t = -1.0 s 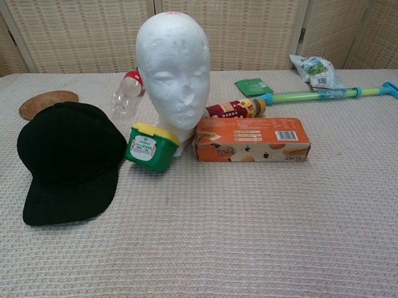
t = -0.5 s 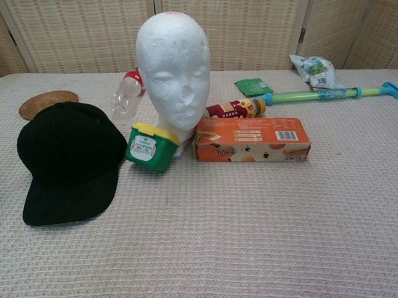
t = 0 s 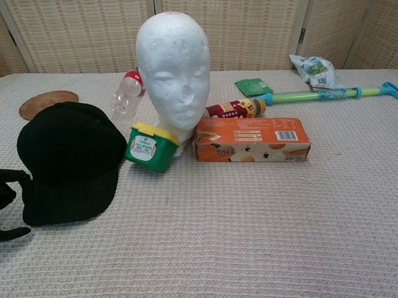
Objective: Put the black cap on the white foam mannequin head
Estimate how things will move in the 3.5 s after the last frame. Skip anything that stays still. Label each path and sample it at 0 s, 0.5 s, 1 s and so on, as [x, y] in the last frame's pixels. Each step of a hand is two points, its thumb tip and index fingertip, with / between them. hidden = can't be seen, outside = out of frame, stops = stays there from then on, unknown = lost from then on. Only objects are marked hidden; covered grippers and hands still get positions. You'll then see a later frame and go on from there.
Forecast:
black baseball cap: [70, 161] [71, 160] [73, 150] [63, 96] [54, 22] [117, 8] [162, 30] [170, 41]
five-fingered robot hand: [29, 230]/[28, 201] [63, 230]/[60, 206] [55, 202]/[54, 190] [44, 173]/[42, 165] outside outside [112, 50]/[116, 22] [91, 85]/[79, 57]

